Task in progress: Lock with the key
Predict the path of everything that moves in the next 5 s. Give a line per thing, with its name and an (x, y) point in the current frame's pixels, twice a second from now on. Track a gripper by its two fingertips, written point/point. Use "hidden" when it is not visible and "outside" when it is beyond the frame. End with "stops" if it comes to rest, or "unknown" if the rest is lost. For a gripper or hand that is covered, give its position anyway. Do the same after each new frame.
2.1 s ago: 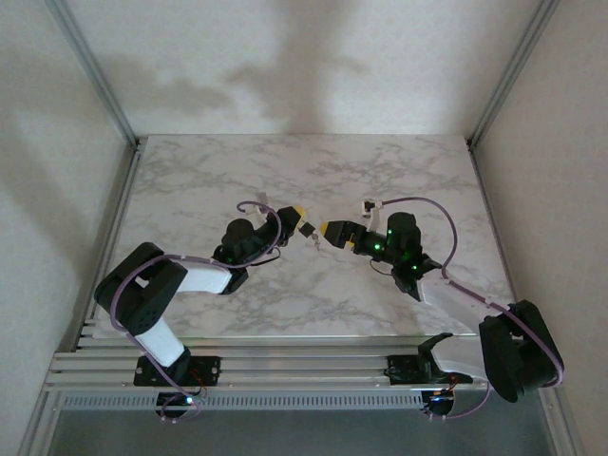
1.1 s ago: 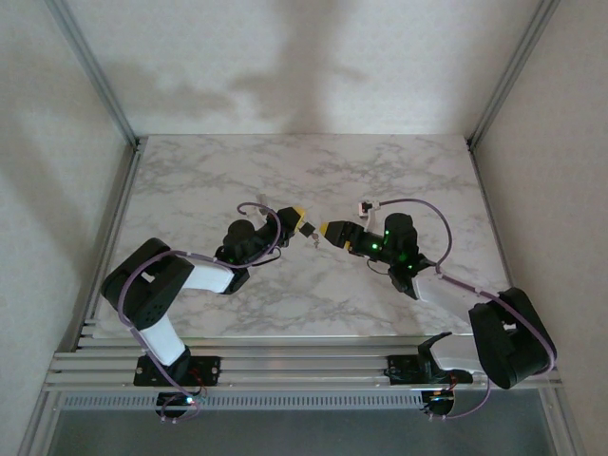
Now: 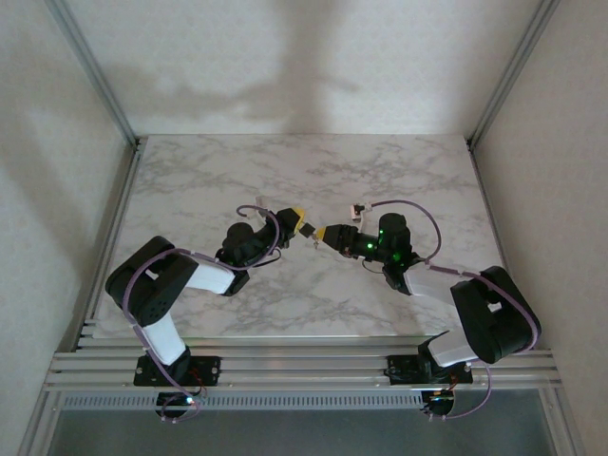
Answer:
black padlock: (305, 228) (305, 229) (305, 229) (305, 230) (305, 229) (304, 229) (303, 227) (297, 222) (292, 218) (290, 223) (289, 229)
robot's left gripper: (303, 212)/(303, 212) (304, 213)/(304, 213) (304, 214)/(304, 214) (304, 214)/(304, 214) (304, 215)/(304, 214) (303, 214)/(303, 213) (302, 212)/(302, 212) (301, 211)/(301, 211) (289, 203)/(289, 203) (285, 201)/(285, 200) (284, 209)/(284, 208)

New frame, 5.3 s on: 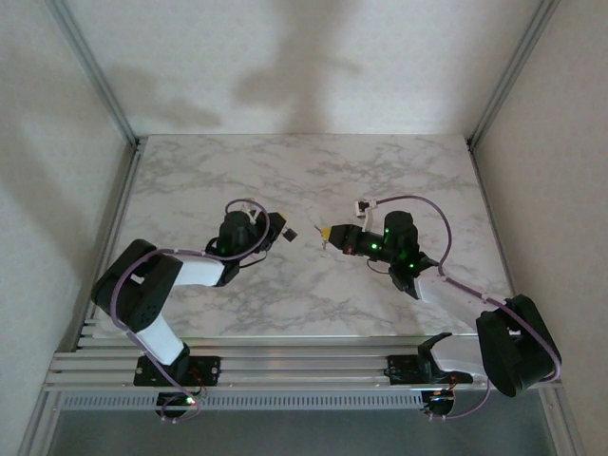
black padlock: (288, 233) (295, 240) (299, 244) (302, 243) stops
silver keys on ring: (322, 237) (322, 237) (322, 237) (322, 237) (322, 237) (323, 237) (325, 240) (327, 243) (330, 244) (327, 249) (323, 252)
robot's left gripper: (285, 219)/(285, 218) (298, 229)/(298, 229) (300, 234)/(300, 234) (302, 232)/(303, 232) (301, 231)/(306, 229) (297, 230)/(305, 226) (293, 238)/(301, 234) (299, 241)/(306, 236) (290, 231)/(298, 226) (266, 235)/(283, 227) (240, 234)/(269, 223)
robot's right gripper: (324, 232)/(324, 232) (324, 231)/(324, 231) (324, 231)/(324, 231) (324, 232)/(324, 232) (324, 232)/(324, 232) (325, 233)/(325, 233) (326, 233)/(326, 233) (327, 235)/(327, 235) (330, 235)/(330, 235) (327, 245)/(327, 245) (322, 245)/(322, 245)

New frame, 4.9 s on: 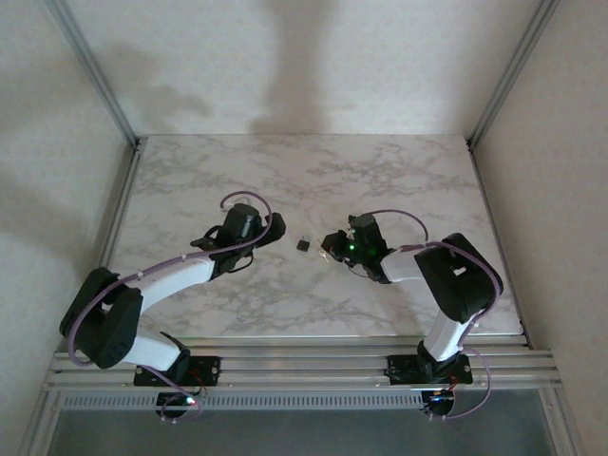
robot's left gripper: (249, 233)/(277, 221) (224, 238)/(253, 226) (221, 237)/(250, 224) (221, 237)/(250, 224) (221, 237)/(249, 224) (209, 236)/(238, 221) (197, 238)/(224, 220) (185, 245)/(209, 223) (177, 250)/(198, 225) (170, 252)/(189, 226) (169, 253)/(188, 226)
robot's right gripper: (322, 244)/(322, 244) (316, 241)/(316, 241) (317, 240)/(317, 240) (313, 237)/(317, 240) (311, 228)/(327, 237) (306, 225)/(338, 226) (304, 237)/(337, 230) (280, 247)/(312, 235) (260, 248)/(289, 237) (249, 245)/(277, 241) (242, 243)/(267, 242)

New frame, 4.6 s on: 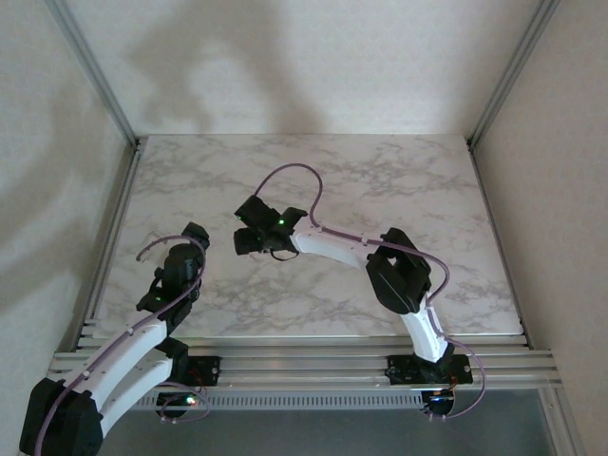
robot's right gripper: (244, 244)/(271, 240) (240, 242)/(264, 241) (239, 242)/(259, 242) (239, 245)/(257, 245) (244, 245)/(258, 244) (249, 244)/(260, 243) (250, 243)/(263, 241) (251, 244)/(263, 241) (252, 244)/(262, 241) (252, 244)/(261, 241) (255, 250)/(263, 246)

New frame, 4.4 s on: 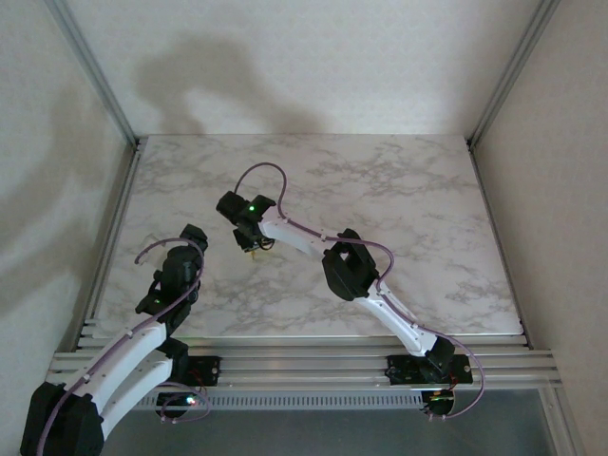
blue padlock with keys: (254, 246) (255, 245) (256, 244) (257, 243) (257, 245) (257, 246) (257, 248) (259, 249) (261, 250) (264, 251) (266, 252)
robot's left gripper: (169, 255)/(187, 229) (169, 255)/(187, 228) (169, 255)/(187, 228) (169, 255)/(187, 228) (169, 255)/(187, 228) (169, 255)/(187, 229) (170, 255)/(187, 229) (170, 255)/(187, 229) (170, 255)/(187, 229) (180, 255)/(198, 230) (207, 256)/(224, 234)
robot's right gripper: (252, 244)/(261, 241) (254, 248)/(262, 244) (254, 254)/(266, 248) (248, 239)/(262, 233) (251, 244)/(264, 237) (251, 244)/(260, 239) (252, 245)/(260, 240) (259, 250)/(264, 247) (259, 248)/(264, 245) (262, 251)/(266, 249) (265, 252)/(269, 250)

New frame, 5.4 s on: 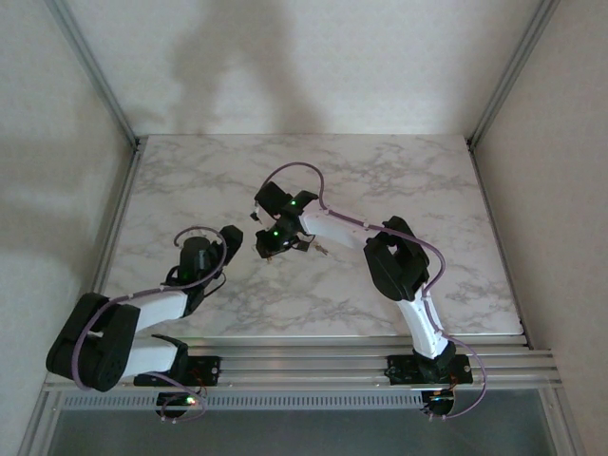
blue padlock with keys: (266, 253) (265, 253) (264, 253) (264, 253) (264, 253) (264, 253) (264, 253) (262, 253) (260, 251) (263, 243) (269, 238)
robot's left gripper: (224, 251)/(237, 231) (239, 248)/(248, 235) (247, 247)/(252, 239) (251, 245)/(253, 241) (252, 243)/(253, 241) (252, 241)/(252, 241) (252, 240)/(252, 240) (252, 239)/(252, 239) (251, 240)/(251, 240) (257, 225)/(257, 225) (264, 222)/(264, 222)
robot's right gripper: (264, 254)/(268, 253) (263, 255)/(267, 253) (263, 255)/(267, 254) (263, 255)/(267, 254) (262, 256)/(266, 254) (263, 255)/(266, 254) (261, 255)/(267, 253) (259, 253)/(269, 249) (261, 255)/(275, 249) (269, 249)/(297, 238) (277, 247)/(304, 241)

